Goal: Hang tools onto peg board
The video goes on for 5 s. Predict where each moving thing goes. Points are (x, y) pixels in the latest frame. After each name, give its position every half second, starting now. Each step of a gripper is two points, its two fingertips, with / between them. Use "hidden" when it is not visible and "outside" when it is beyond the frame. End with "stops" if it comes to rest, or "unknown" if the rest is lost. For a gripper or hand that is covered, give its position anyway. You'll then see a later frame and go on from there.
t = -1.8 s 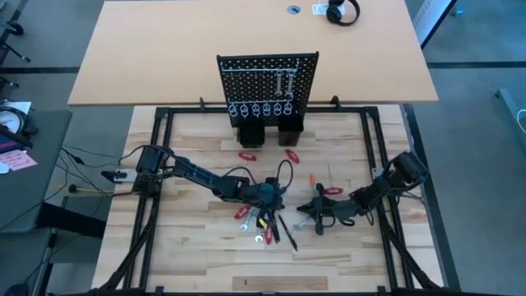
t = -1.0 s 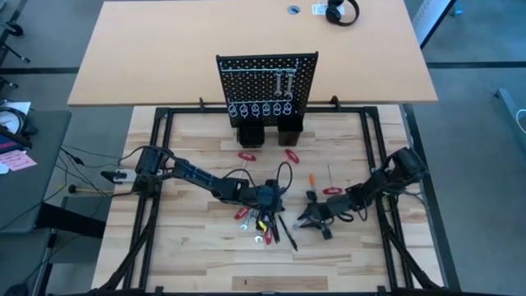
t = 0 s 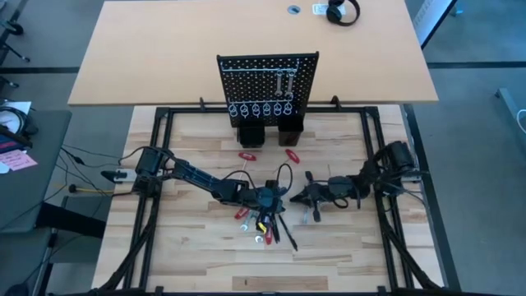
silver combination wrench: (307, 212) (307, 212) (308, 214) (306, 215) (302, 217) (298, 218) (298, 215) (295, 212) (290, 209) (285, 207) (286, 209)
left gripper: (284, 208)/(284, 210) (284, 208)/(284, 210) (284, 209)/(284, 211) (284, 208)/(284, 210) (282, 209)/(280, 213) stops
right gripper: (289, 199)/(290, 201) (305, 213)/(307, 220) (307, 212)/(311, 219) (303, 214)/(307, 218) (298, 216)/(300, 219) (294, 218)/(296, 220) (297, 219)/(298, 221) (296, 218)/(298, 220) (292, 214)/(294, 217) (288, 211)/(290, 214) (294, 216)/(297, 223)

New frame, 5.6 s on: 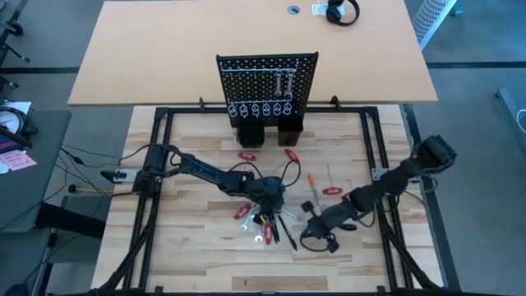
right gripper: (302, 222)/(306, 234) (300, 219)/(302, 230) (298, 215)/(298, 225) (297, 215)/(296, 224) (295, 215)/(294, 223) (298, 216)/(297, 223) (302, 216)/(301, 223) (300, 217)/(300, 224) stops

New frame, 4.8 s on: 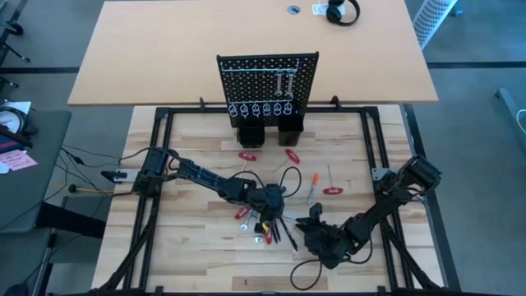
silver combination wrench: (293, 220) (293, 219) (292, 217) (290, 217) (290, 219) (279, 209) (272, 203) (271, 201) (258, 176) (230, 118) (222, 88)
left gripper: (284, 215)/(282, 218) (285, 214)/(283, 217) (285, 213)/(284, 217) (286, 214)/(284, 217) (288, 216)/(286, 219) (283, 211)/(280, 214) (278, 209)/(276, 211) (276, 207)/(274, 210) (259, 180)/(259, 183) (230, 126)/(231, 128) (224, 98)/(225, 100)
right gripper: (296, 219)/(296, 224) (298, 217)/(298, 223) (299, 216)/(298, 225) (298, 217)/(297, 228) (298, 218)/(297, 226) (299, 214)/(298, 221) (299, 211)/(298, 218) (302, 209)/(301, 219) (310, 204)/(308, 216) (311, 198)/(308, 210) (309, 197)/(305, 208)

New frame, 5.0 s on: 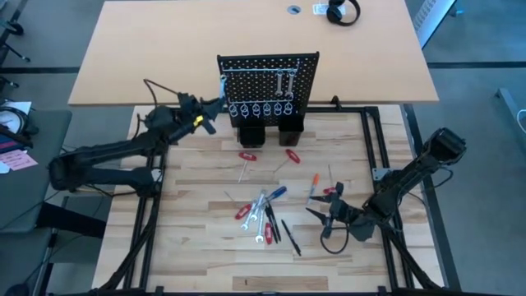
left gripper: (224, 98)/(225, 100) (226, 96)/(227, 99) (225, 94)/(225, 97) (223, 93)/(224, 95) (224, 93)/(228, 99) (218, 111)/(224, 117) (217, 133)/(221, 137) (221, 129)/(224, 133) (224, 126)/(228, 130) (228, 122)/(231, 126) (227, 132)/(230, 137)
right gripper: (309, 197)/(305, 208) (309, 197)/(305, 208) (309, 197)/(305, 208) (309, 197)/(305, 208) (309, 197)/(305, 209) (301, 193)/(299, 203) (295, 136)/(295, 139) (296, 128)/(296, 130) (297, 119)/(297, 122) (298, 110)/(298, 113) (294, 135)/(294, 138)

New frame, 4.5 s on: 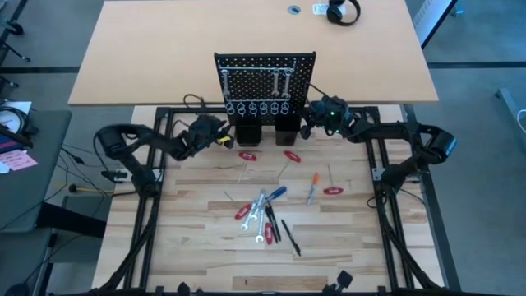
blue-handled screwdriver: (273, 197) (273, 197) (273, 197) (273, 197) (274, 196) (276, 193) (284, 184) (291, 176) (298, 169) stops
left gripper: (228, 122)/(231, 126) (227, 132)/(230, 137) (227, 141)/(230, 148) (227, 151)/(229, 160) (239, 177)/(240, 186) (248, 198)/(248, 207) (246, 201)/(248, 209) (244, 203)/(248, 211) (243, 206)/(248, 212) (245, 207)/(249, 212) (247, 209)/(251, 213)
right gripper: (298, 110)/(298, 113) (294, 135)/(294, 138) (290, 160)/(290, 163) (287, 185)/(287, 187) (277, 192)/(277, 195) (270, 200)/(270, 202) (274, 207)/(275, 209) (278, 214)/(279, 216) (281, 220)/(283, 222) stops

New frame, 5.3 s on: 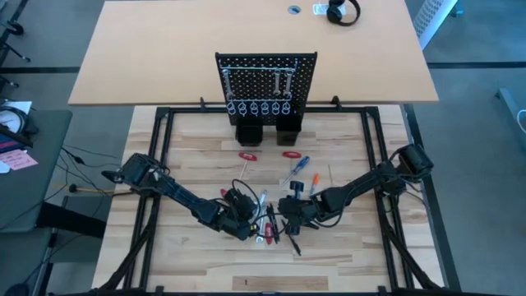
silver combination wrench: (251, 215) (248, 215) hidden hidden hidden (242, 200) stops
left gripper: (248, 210)/(251, 213) (243, 206)/(246, 208) (241, 200)/(243, 202) (241, 196)/(244, 199) (243, 195)/(245, 198) (244, 194)/(246, 197) (245, 196)/(247, 198) (245, 199)/(247, 201) stops
right gripper: (281, 220)/(283, 222) (281, 220)/(283, 222) (281, 220)/(283, 222) (278, 216)/(280, 219) (272, 208)/(272, 213) (265, 199)/(264, 206) (254, 193)/(254, 204) (248, 197)/(248, 206) (249, 199)/(249, 205) (251, 198)/(251, 203) (253, 197)/(253, 202)

